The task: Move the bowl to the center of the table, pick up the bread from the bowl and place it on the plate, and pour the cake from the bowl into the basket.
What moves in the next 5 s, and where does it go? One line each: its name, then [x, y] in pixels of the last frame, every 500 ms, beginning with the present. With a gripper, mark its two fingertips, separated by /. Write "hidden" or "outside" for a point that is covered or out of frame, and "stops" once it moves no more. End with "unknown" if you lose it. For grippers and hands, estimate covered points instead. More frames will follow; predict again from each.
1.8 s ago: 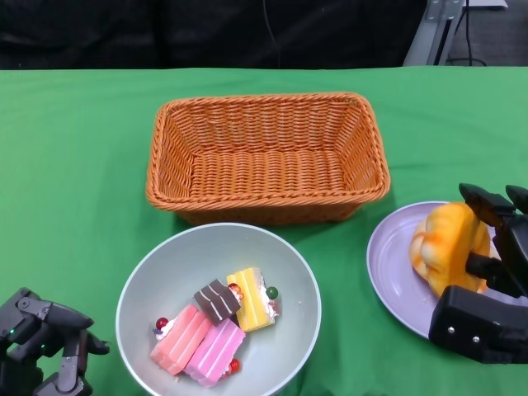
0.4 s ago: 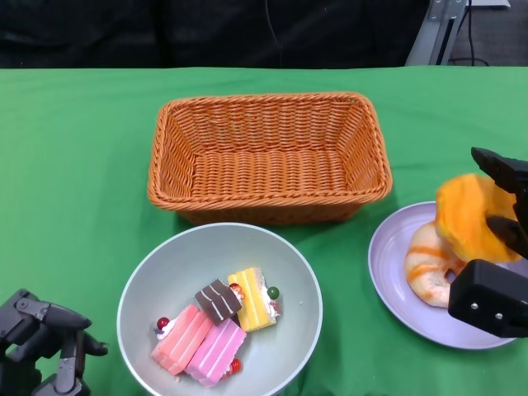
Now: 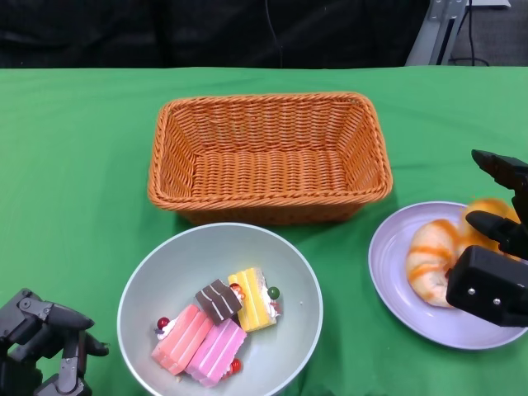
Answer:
yellow ring-shaped bread: [491, 242] [492, 249] [496, 252] stops
left gripper: [82, 331]/[92, 323] [82, 331]/[92, 323] [81, 330]/[91, 322] [80, 329]/[90, 321] [75, 326]/[84, 319] [85, 318]/[87, 317] [91, 346]/[120, 312] [91, 382]/[151, 315] [106, 394]/[168, 351] [109, 394]/[172, 384] [107, 394]/[168, 389]
right gripper: [466, 216]/[473, 152] [463, 228]/[469, 159] [446, 214]/[443, 163] [429, 236]/[412, 225] [414, 273]/[406, 267] [386, 288]/[381, 281] [383, 280]/[378, 272] [384, 269]/[379, 260] [389, 263]/[384, 256] [398, 262]/[392, 255] [398, 269]/[390, 262]

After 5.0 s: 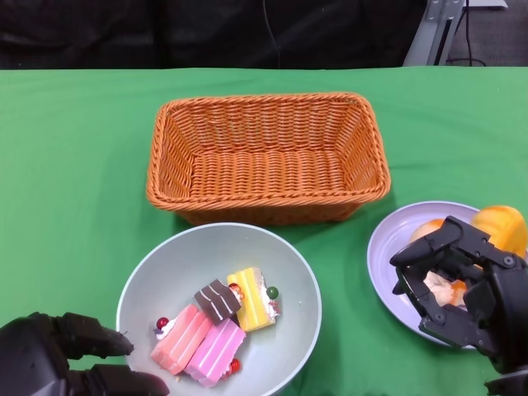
pale gray bowl: [219, 314] [219, 314] [219, 314] [219, 314] [219, 314] [219, 314] [218, 314] [214, 315] [206, 313] [205, 309] [208, 307]
yellow cake slice: [253, 299] [253, 299] [253, 299] [253, 299] [253, 299] [253, 299] [254, 299] [258, 301] [256, 298] [253, 289] [254, 288]
coral cake slice: [180, 338] [180, 338] [180, 338] [180, 338] [180, 338] [180, 338] [182, 337] [183, 335] [184, 334] [187, 332] [188, 331]
magenta cake slice: [216, 353] [216, 353] [216, 353] [216, 353] [216, 353] [216, 353] [219, 352] [222, 349] [222, 347] stops
left gripper: [107, 394]/[168, 389] [116, 394]/[178, 368] [122, 394]/[185, 377] [132, 394]/[193, 366] [148, 394]/[214, 371] [149, 394]/[209, 369] [152, 394]/[208, 368] [153, 394]/[206, 363] [154, 394]/[204, 359] [155, 394]/[207, 363] [159, 394]/[206, 371]
right gripper: [398, 269]/[390, 262] [395, 277]/[388, 270] [392, 283]/[387, 275] [392, 290]/[387, 283] [390, 294]/[385, 287] [389, 294]/[384, 288] [390, 296]/[385, 290] stops

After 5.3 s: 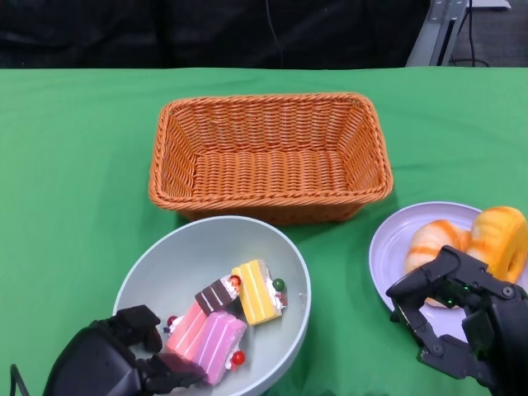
pale gray bowl: [212, 309] [211, 298] [205, 282] [190, 254] [182, 232] [194, 209] [210, 202] [228, 195] [244, 162] [259, 137] [276, 114]
yellow cake slice: [258, 292] [254, 278] [249, 261] [239, 230] [235, 205] [247, 187] [265, 182] [283, 180] [295, 152] [304, 130] [316, 110]
chocolate cake slice: [218, 295] [214, 281] [208, 265] [194, 237] [187, 214] [199, 194] [215, 187] [233, 180] [247, 151] [258, 132] [272, 113]
coral cake slice: [189, 331] [186, 316] [180, 299] [167, 275] [162, 257] [174, 239] [187, 232] [205, 225] [224, 196] [240, 178] [258, 163]
magenta cake slice: [219, 346] [218, 330] [213, 313] [201, 288] [198, 268] [210, 248] [223, 243] [238, 235] [255, 200] [272, 174] [290, 154]
left gripper: [162, 394]/[205, 376] [169, 384]/[195, 373] [164, 370]/[191, 360] [152, 348]/[181, 337] [149, 337]/[181, 326] [167, 314]/[194, 303] [177, 309]/[205, 298] [193, 296]/[216, 277] [214, 257]/[229, 226] [239, 234]/[246, 188] [265, 216]/[266, 162]
right gripper: [392, 299]/[386, 293] [391, 300]/[385, 293] [391, 301]/[384, 294] [390, 303]/[382, 295] [381, 305]/[373, 297] [368, 316]/[358, 309] [363, 320]/[351, 313] [361, 320]/[349, 313] [362, 318]/[349, 310] [359, 317]/[348, 310] [354, 322]/[344, 315]

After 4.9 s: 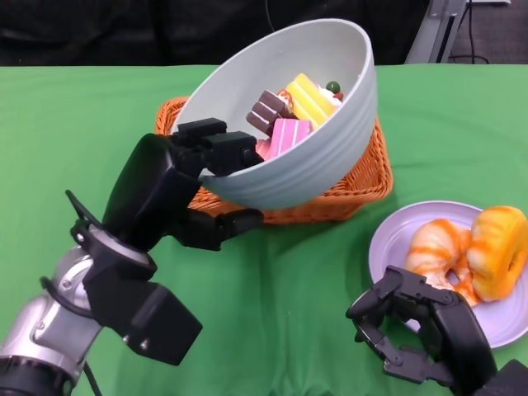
pale gray bowl: [275, 114] [287, 116] [315, 104] [338, 91] [348, 77] [354, 71] [349, 77] [336, 87] [323, 97] [319, 85] [314, 73]
yellow cake slice: [314, 109] [325, 114] [348, 107] hidden hidden hidden hidden hidden hidden hidden hidden
chocolate cake slice: [270, 113] [283, 116] [307, 106] [329, 97] hidden hidden hidden hidden hidden hidden hidden
coral cake slice: [257, 163] [271, 164] hidden hidden hidden hidden hidden hidden hidden hidden hidden
magenta cake slice: [289, 153] [300, 154] [324, 139] hidden hidden hidden hidden hidden hidden hidden hidden
left gripper: [263, 216]/[264, 163] [276, 214]/[276, 156] [301, 199]/[299, 129] [316, 185]/[310, 105] [319, 170]/[307, 80] [321, 155]/[298, 57] [316, 151]/[289, 54] [304, 154]/[279, 63] [291, 158]/[268, 73] [285, 139]/[256, 62] [279, 120]/[243, 51]
right gripper: [355, 321]/[346, 314] [346, 328]/[336, 322] [344, 336]/[333, 330] [341, 340]/[328, 334] [338, 342]/[324, 335] [336, 342]/[323, 335] [335, 341]/[323, 335] stops

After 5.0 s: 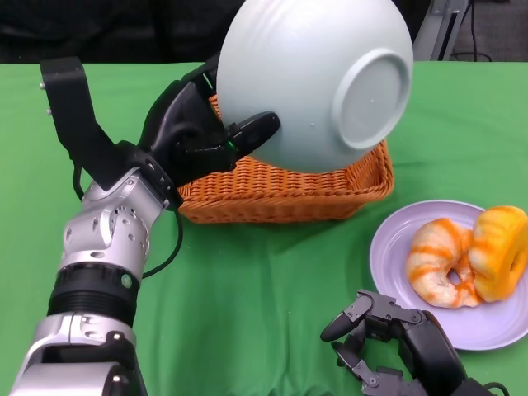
pale gray bowl: [314, 73] [307, 58] [300, 57] [300, 58] [300, 53] [302, 42] [303, 32] [295, 23] [285, 21] [266, 45] [248, 70]
yellow cake slice: hidden hidden [321, 163] [324, 173] stops
magenta cake slice: hidden hidden [238, 152] [220, 155] [213, 157] [213, 157] [213, 157] [213, 157] [213, 157] hidden hidden
left gripper: [279, 120]/[243, 51] [269, 98]/[233, 45] [262, 92]/[227, 46] [263, 92]/[228, 47] [265, 86]/[229, 42] [267, 71]/[229, 30] [270, 54]/[229, 17] [269, 68]/[224, 15] [257, 125]/[238, 40] [235, 156]/[231, 105] [213, 186]/[225, 171]
right gripper: [332, 343]/[320, 337] [332, 345]/[321, 339] [332, 346]/[321, 340] [331, 346]/[320, 340] [332, 341]/[319, 336] [332, 335]/[319, 332] [332, 331]/[319, 328] [332, 334]/[319, 331] [331, 333]/[318, 329] [332, 326]/[319, 321] [332, 318]/[321, 312]

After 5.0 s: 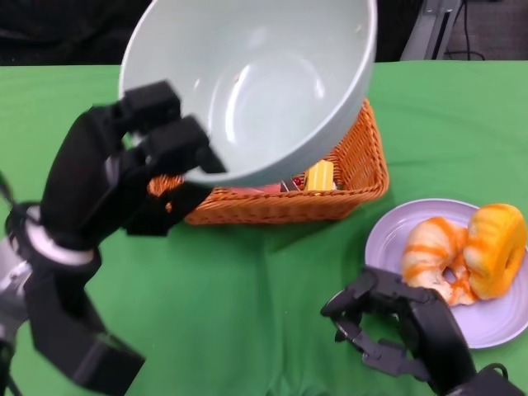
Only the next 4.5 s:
pale gray bowl: [248, 70] [225, 119] [201, 167] [187, 212] [189, 250] [193, 286] [221, 306] [244, 302] [242, 305] [215, 303]
left gripper: [213, 186]/[225, 171] [189, 232]/[205, 221] [165, 277]/[185, 270] [150, 317]/[170, 314] [148, 350]/[165, 347] [148, 381]/[161, 377] [166, 384]/[178, 379] [188, 372]/[204, 368] [182, 381]/[202, 374] [178, 394]/[206, 376]

